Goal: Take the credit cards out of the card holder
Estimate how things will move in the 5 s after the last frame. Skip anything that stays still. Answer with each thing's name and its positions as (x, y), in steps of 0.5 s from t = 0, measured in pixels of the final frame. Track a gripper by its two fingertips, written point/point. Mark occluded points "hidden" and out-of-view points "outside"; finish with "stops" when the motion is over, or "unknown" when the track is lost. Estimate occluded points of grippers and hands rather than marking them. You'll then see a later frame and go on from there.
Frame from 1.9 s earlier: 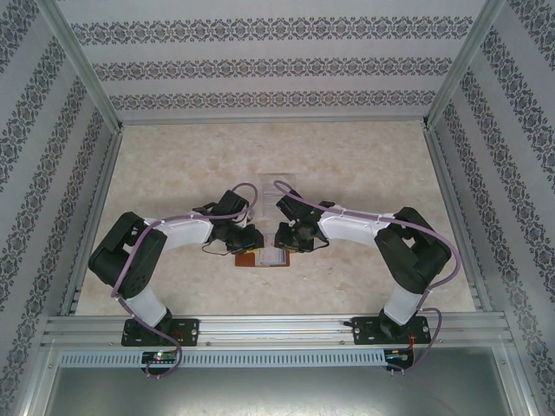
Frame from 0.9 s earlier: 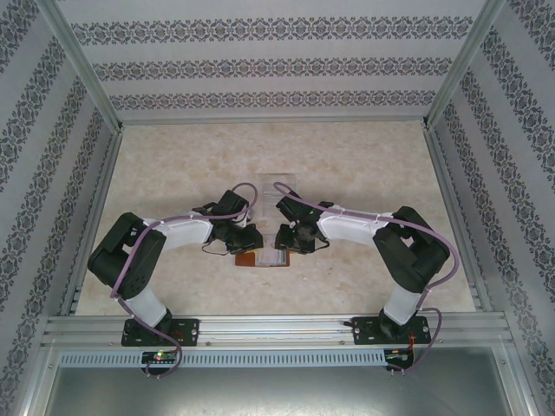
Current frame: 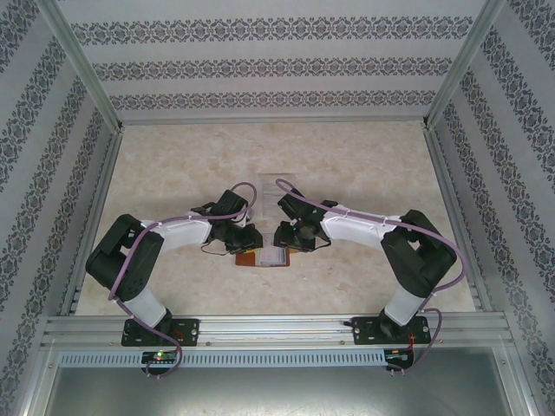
white and pink credit card: (271, 250) (271, 250) (269, 249) (267, 249) (265, 249) (263, 248) (262, 247) (260, 246) (260, 235) (259, 224) (261, 216)
robot's left gripper: (258, 248)/(262, 247) (258, 249)/(262, 247) (258, 250)/(263, 248) (256, 249)/(259, 248) (253, 248)/(259, 246) (256, 249)/(261, 247) (259, 248)/(261, 248) (253, 244)/(253, 244) (249, 238)/(249, 238) (255, 224)/(255, 224) (265, 202)/(265, 202)
robot's right gripper: (279, 244)/(292, 247) (280, 247)/(291, 249) (280, 247)/(291, 249) (279, 247)/(291, 249) (280, 247)/(291, 249) (280, 247)/(291, 249) (281, 247)/(291, 249) (281, 247)/(291, 249) (283, 242)/(293, 245) (299, 223)/(309, 226) (315, 212)/(325, 216)

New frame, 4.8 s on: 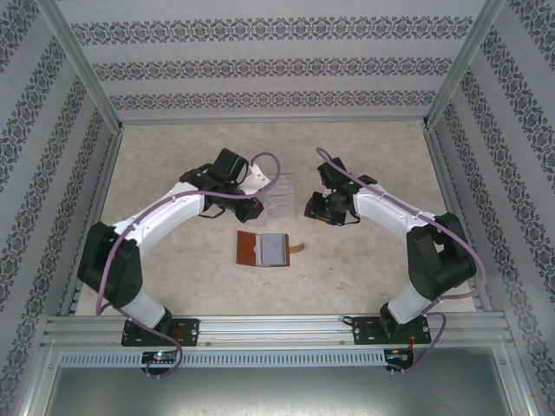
white and pink credit card: (258, 218) (264, 213) (270, 208) (276, 204) (277, 204) (277, 204) (277, 204) (278, 206) (278, 208) stops
robot's left gripper: (261, 211)/(261, 211) (269, 191)/(269, 191) (276, 191)/(276, 191) (275, 202)/(275, 202) (277, 203)/(277, 207) (277, 198)/(277, 202) (278, 201)/(278, 201) (281, 200)/(281, 200) (279, 207)/(279, 207) (277, 201)/(278, 206) (274, 198)/(274, 199)
robot's right gripper: (309, 215)/(320, 218) (317, 210)/(327, 214) (320, 213)/(330, 216) stops

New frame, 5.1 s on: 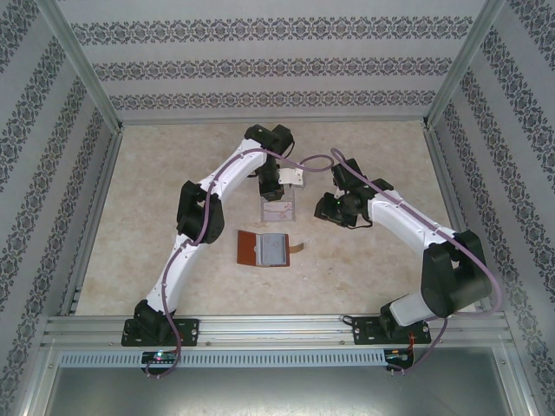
robot's left gripper: (274, 199)/(274, 200) (274, 200)/(274, 202) (278, 187)/(280, 191) (272, 188)/(277, 192) (259, 193)/(268, 194) (259, 218)/(267, 217) (264, 225)/(271, 223) (270, 228)/(277, 227) (280, 239)/(286, 237) (283, 250)/(289, 248) (278, 251)/(285, 249)
robot's right gripper: (319, 215)/(329, 219) (318, 215)/(329, 219) (309, 216)/(320, 219) (285, 230)/(295, 233) (285, 239)/(294, 242) (291, 246)/(298, 248) (294, 248)/(302, 249) (299, 250)/(305, 251) stops

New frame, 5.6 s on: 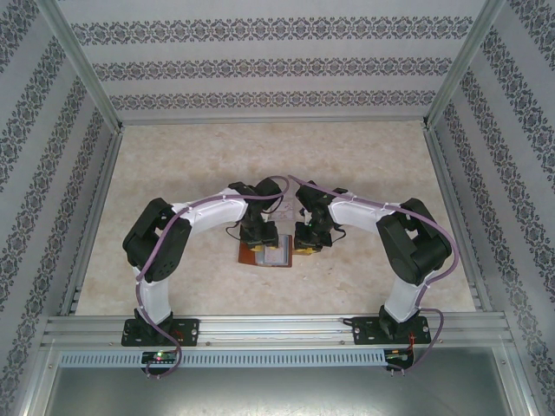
robot's left gripper: (262, 250)/(272, 249) (253, 246)/(264, 246) (252, 245)/(256, 245) (249, 249)/(249, 249) (242, 252)/(245, 252) (233, 247)/(237, 248) (238, 233)/(245, 234) (257, 241)/(263, 240) stops
robot's right gripper: (299, 250)/(305, 251) (299, 250)/(305, 251) (299, 250)/(305, 251) (298, 250)/(304, 250) (298, 249)/(303, 250) (297, 249)/(304, 250) (298, 247)/(306, 248) (287, 245)/(295, 247) (284, 248)/(293, 250) stops

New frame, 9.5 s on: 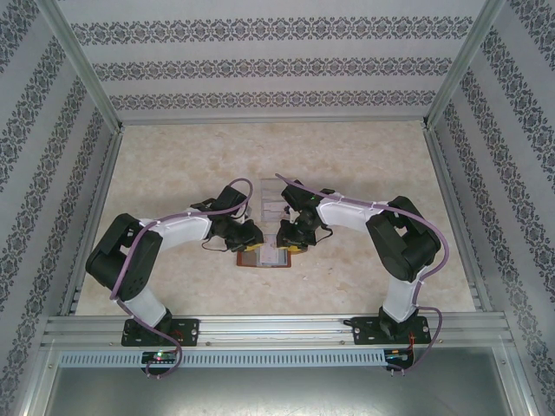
white and pink credit card: (270, 250) (270, 250) (268, 249) (260, 249) (253, 249) (253, 249) (256, 249) (257, 249) (259, 249) (260, 248) (257, 241)
robot's left gripper: (258, 245)/(262, 243) (260, 249)/(264, 247) (261, 248)/(263, 247) (251, 246)/(252, 246) (243, 246)/(244, 246) (245, 245)/(246, 245) (248, 246)/(249, 245) (251, 246)/(253, 245) (258, 245)/(261, 245) (258, 241)/(259, 241) (256, 232)/(256, 232)
robot's right gripper: (281, 248)/(289, 249) (281, 248)/(289, 249) (281, 248)/(289, 249) (281, 248)/(289, 249) (281, 248)/(289, 249) (281, 248)/(289, 249) (286, 238)/(294, 240) (278, 245)/(285, 246) (277, 246)/(285, 247) (280, 245)/(287, 246) (294, 236)/(301, 238)

